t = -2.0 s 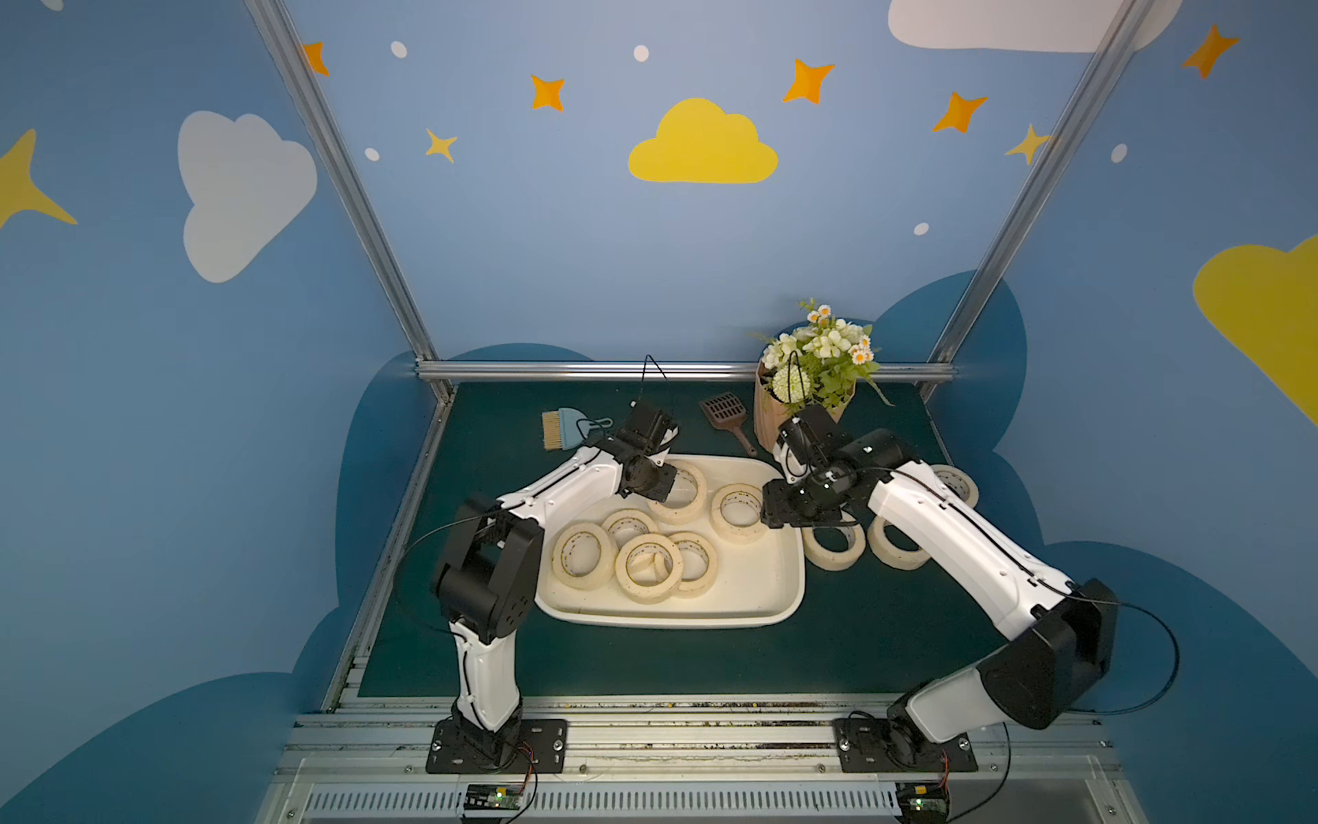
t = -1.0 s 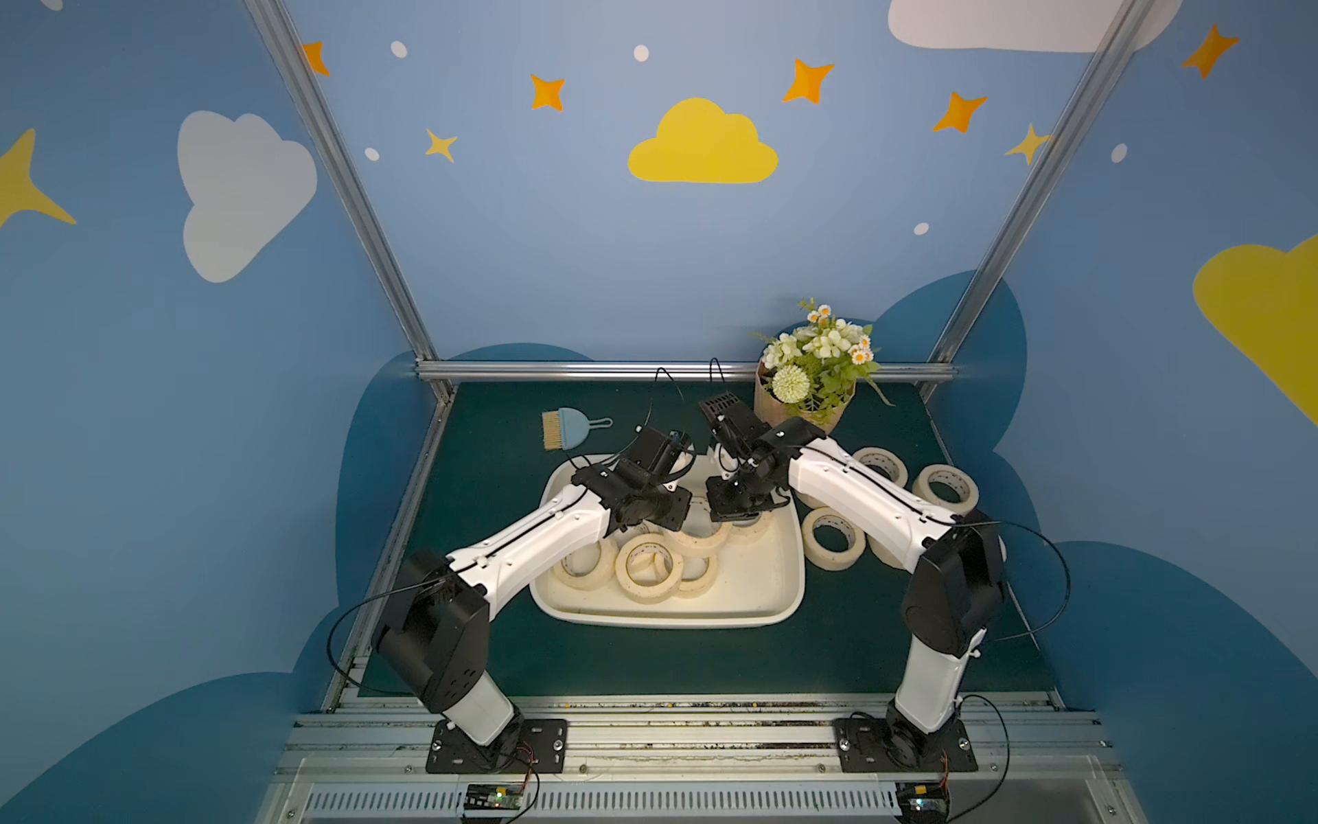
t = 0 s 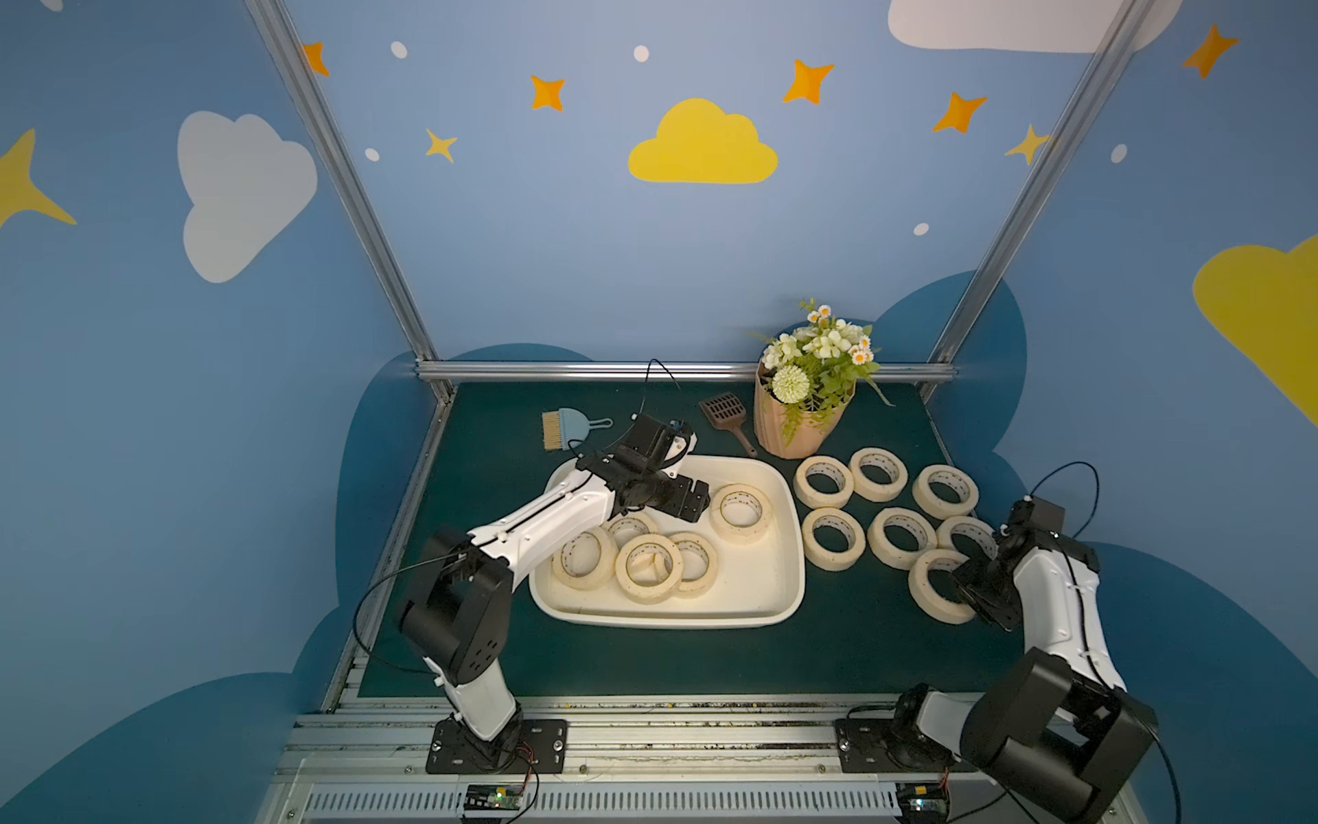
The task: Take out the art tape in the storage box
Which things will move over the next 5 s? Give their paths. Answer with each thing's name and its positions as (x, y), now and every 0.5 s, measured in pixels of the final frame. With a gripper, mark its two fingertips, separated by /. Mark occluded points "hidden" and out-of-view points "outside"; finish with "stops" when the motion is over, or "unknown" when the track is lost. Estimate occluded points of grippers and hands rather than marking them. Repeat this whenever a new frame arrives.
cream masking tape roll: (945, 585) (982, 626) (982, 607) stops
cream masking tape roll: (739, 513) (739, 513) (739, 513) (739, 513) (741, 516) (730, 519) (732, 519) (743, 521) (819, 531) (900, 588) (914, 601)
left gripper: (694, 519)/(706, 488) (708, 527)/(721, 499) (712, 526)/(722, 499) (717, 529)/(727, 503) (718, 523)/(727, 510) (709, 523)/(717, 511) (711, 523)/(720, 511) (726, 535)/(739, 506) (690, 550)/(705, 513) (657, 569)/(670, 535) (649, 573)/(661, 540)
right gripper: (964, 589)/(970, 577) (986, 628)/(995, 616) (980, 608)/(990, 594) (958, 575)/(964, 546) (853, 570)/(856, 536) (789, 544)/(791, 507) (757, 524)/(759, 491) (762, 520)/(762, 501) (840, 540)/(841, 526) (919, 591)/(924, 579) (930, 602)/(937, 585)

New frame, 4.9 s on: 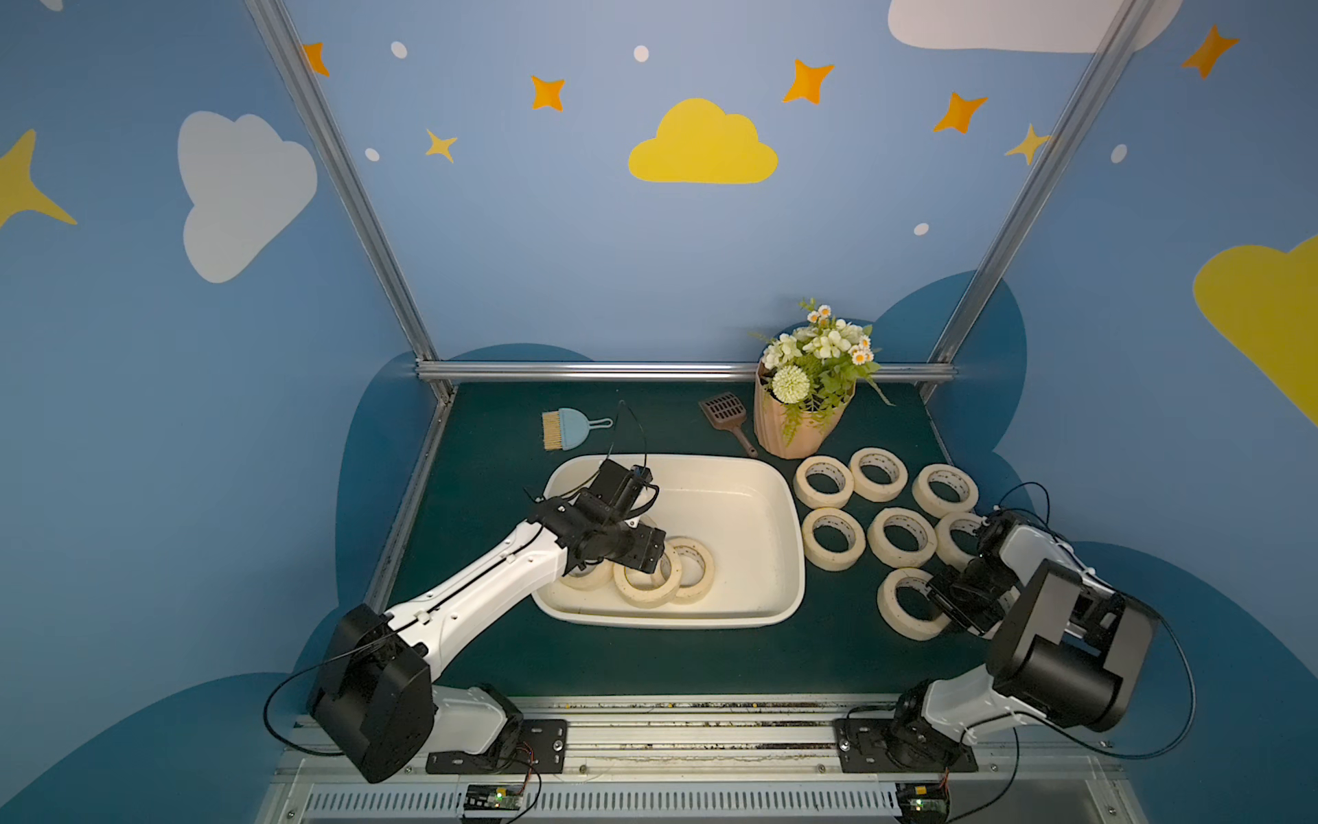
cream masking tape roll: (914, 602) (912, 598) (894, 589) stops
cream masking tape roll: (647, 571) (647, 571) (647, 571) (647, 571) (656, 559) (682, 548) (691, 542) (760, 518) (871, 559) (843, 585) (837, 602)
left gripper: (651, 573)/(663, 540) (645, 572)/(657, 541) (645, 564)/(657, 537) (642, 564)/(652, 543) (640, 558)/(649, 546) (663, 547)/(671, 535) (673, 546)/(681, 534) (676, 543)/(688, 511) (676, 555)/(686, 523) (666, 571)/(677, 542) (661, 576)/(673, 546)
right gripper: (933, 604)/(939, 591) (915, 596)/(922, 566) (840, 568)/(843, 532) (818, 557)/(820, 520) (778, 549)/(780, 512) (707, 536)/(711, 501) (712, 539)/(712, 516) (781, 523)/(781, 506) (886, 566)/(888, 551) (862, 587)/(864, 573) (853, 598)/(857, 582)

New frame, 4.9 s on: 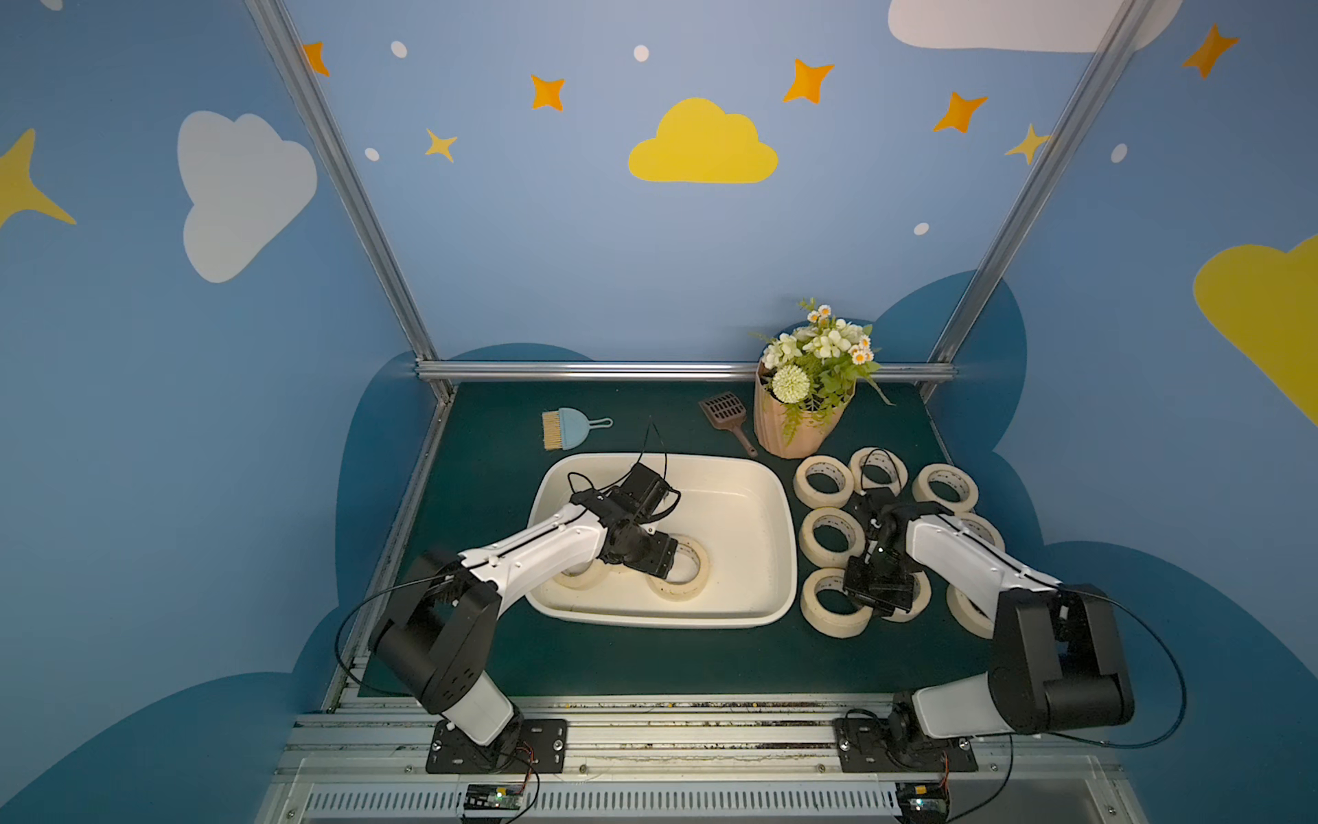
cream masking tape roll: (678, 566) (678, 566) (678, 566) (679, 576) (689, 555) (696, 546) (704, 538) (772, 497) (859, 521) (805, 528) (776, 512)
cream masking tape roll: (620, 540) (620, 540) (620, 540) (620, 540) (620, 540) (620, 540) (620, 540) (620, 540) (620, 540) (606, 540) (589, 541)
cream masking tape roll: (579, 556) (579, 556) (579, 556) (579, 556) (579, 556) (579, 556) (579, 556) (579, 556) (579, 556) (565, 556) (545, 556)
white plastic storage box: (661, 540) (661, 540) (661, 540) (661, 540) (661, 540) (661, 540) (661, 540) (661, 540) (661, 540) (645, 542) (624, 543)
left gripper: (661, 577)/(673, 546) (658, 574)/(669, 544) (664, 580)/(675, 551) (663, 581)/(672, 565) (670, 560)/(678, 547) (678, 550)/(686, 538) (699, 560)/(713, 528) (687, 556)/(701, 522) (651, 550)/(662, 515) (646, 553)/(656, 520) (629, 555)/(640, 522)
right gripper: (853, 599)/(857, 585) (855, 585)/(861, 560) (847, 568)/(853, 534) (826, 562)/(829, 526) (753, 547)/(755, 510) (708, 542)/(711, 509) (722, 534)/(722, 518) (790, 505)/(790, 490) (875, 528)/(877, 513) (820, 532)/(820, 518) (793, 514)/(793, 501)

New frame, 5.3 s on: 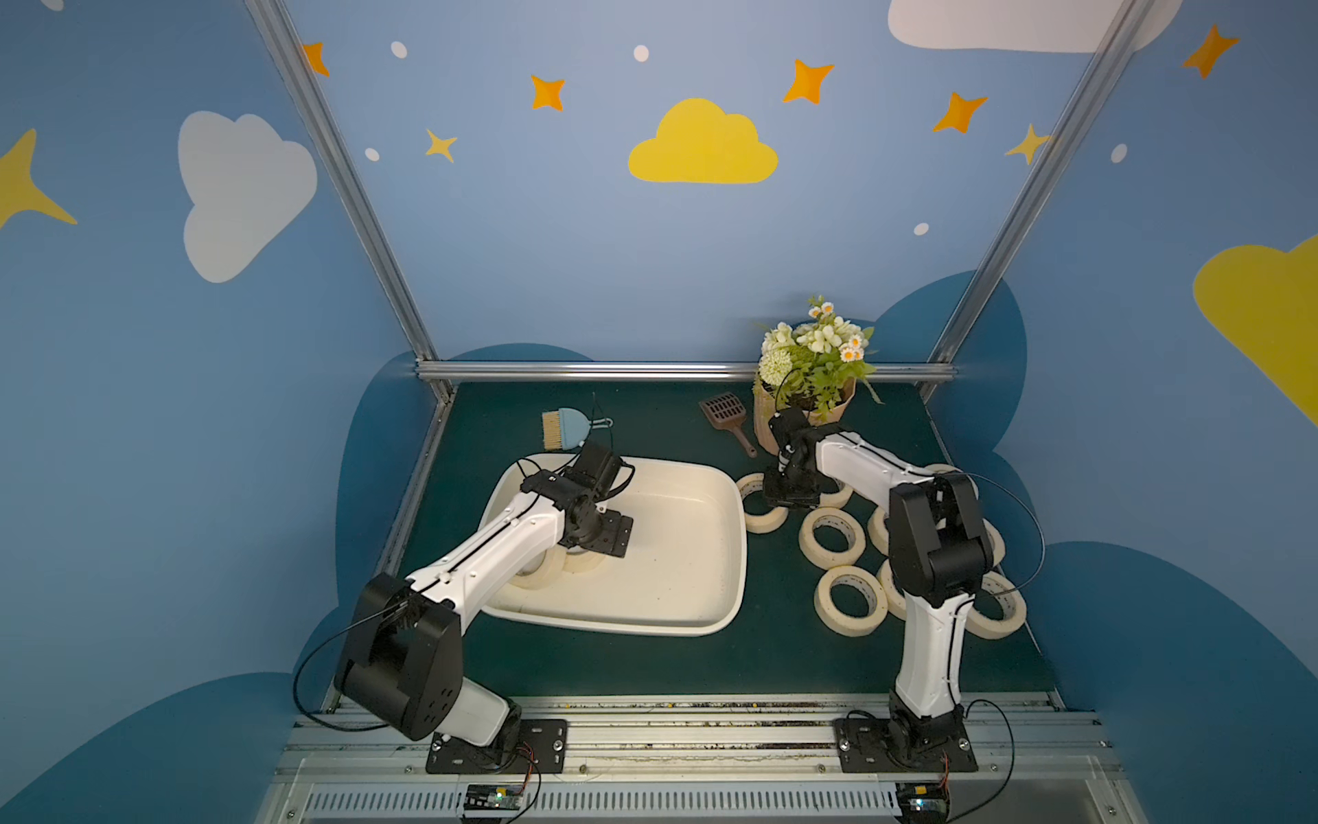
cream masking tape roll: (579, 542) (579, 542) (579, 542) (585, 541) (636, 537) (658, 547) (661, 548) (676, 540) (698, 525) (719, 511) (826, 527)
cream masking tape roll: (533, 556) (533, 556) (533, 556) (538, 555) (572, 544) stops
left gripper: (620, 556)/(630, 523) (598, 568)/(603, 534) (583, 572)/(586, 539) (583, 563)/(589, 537) (658, 554)/(668, 531) (689, 543)/(701, 512) (661, 545)/(672, 519) (659, 540)/(667, 527) (668, 544)/(679, 521) (673, 552)/(688, 515) (591, 546)/(593, 511)
right gripper: (776, 503)/(776, 490) (773, 501)/(773, 482) (790, 510)/(792, 480) (797, 550)/(799, 515) (800, 554)/(803, 519) (801, 554)/(803, 519) (798, 552)/(800, 517) (738, 541)/(740, 506) (728, 527)/(729, 501) (735, 517)/(733, 503) (842, 536)/(842, 521)

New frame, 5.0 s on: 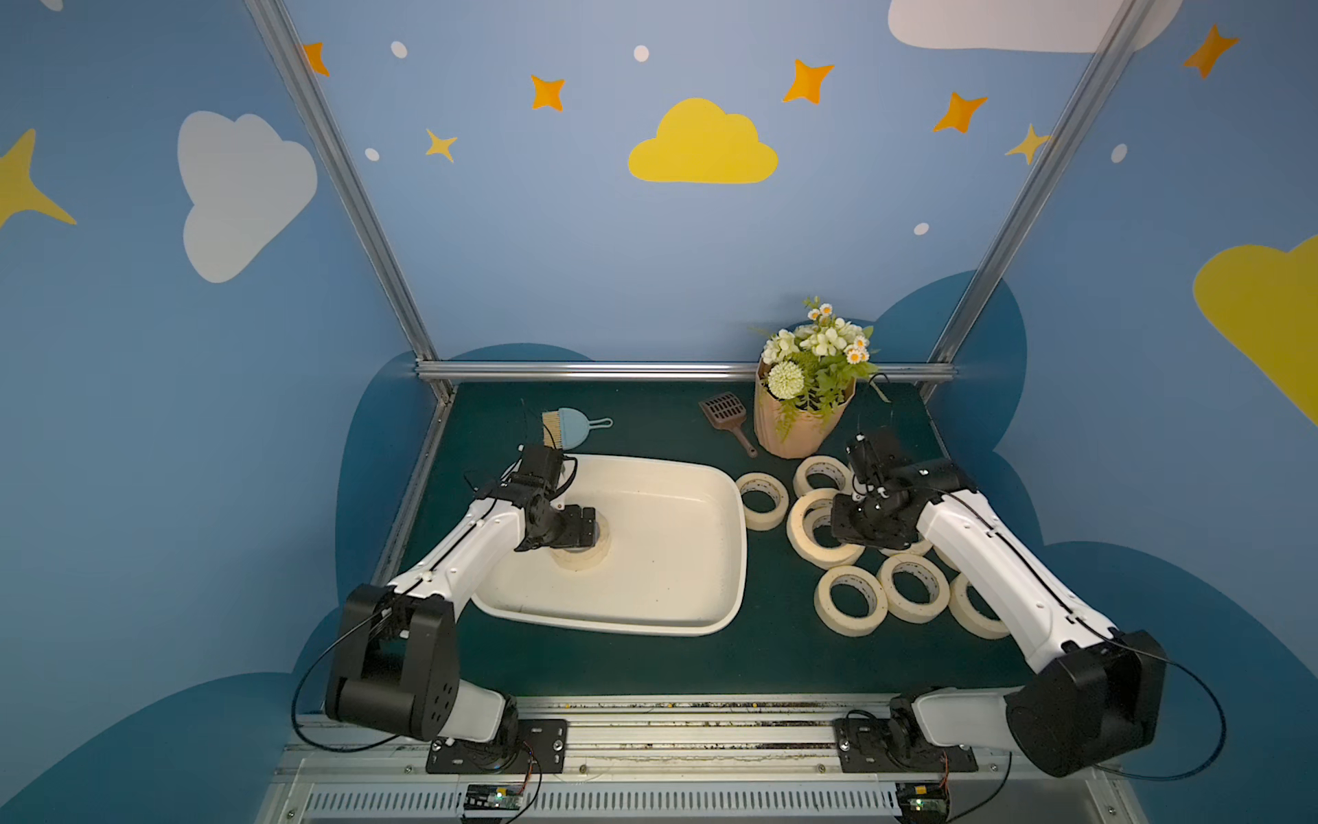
cream masking tape roll: (826, 527) (783, 558) (776, 553) (771, 548) stops
cream masking tape roll: (581, 542) (581, 542) (582, 541) (582, 540) (590, 537) (628, 515) (686, 531) (712, 536) (727, 534) (794, 593) (796, 619)
left gripper: (591, 546)/(593, 511) (583, 544)/(585, 513) (575, 545)/(578, 521) (566, 547)/(572, 530) (570, 544)/(576, 530) (606, 524)/(612, 510) (663, 538)/(671, 523) (690, 540)/(698, 525) (710, 560)/(727, 523) (651, 549)/(663, 508) (622, 548)/(630, 508)
right gripper: (842, 536)/(842, 521) (799, 558)/(799, 544) (791, 553)/(790, 530) (784, 547)/(782, 516) (776, 562)/(774, 524) (762, 557)/(760, 517) (729, 548)/(729, 507) (737, 536)/(737, 507) (752, 534)/(750, 519) (821, 595)/(821, 579) (821, 611)/(821, 593)

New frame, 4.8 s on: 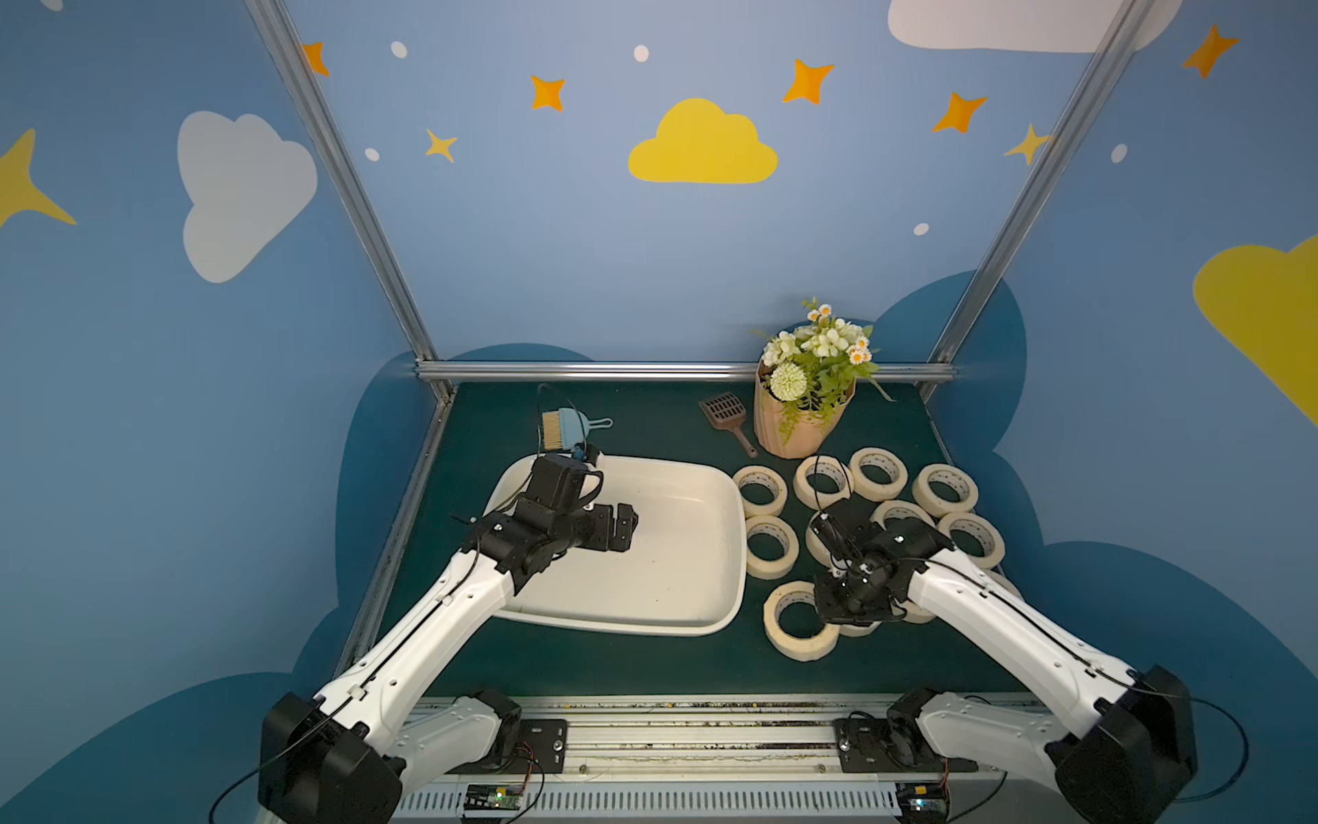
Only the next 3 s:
cream masking tape roll: (801, 620) (787, 616) (773, 613) stops
left gripper: (626, 550)/(634, 509) (617, 545)/(624, 506) (607, 541)/(614, 503) (589, 541)/(593, 505) (575, 538)/(579, 503) (567, 534)/(571, 498) (562, 537)/(566, 500)
right gripper: (824, 616)/(824, 602) (816, 604)/(816, 579) (809, 592)/(809, 557) (827, 572)/(831, 537) (840, 548)/(846, 513) stops

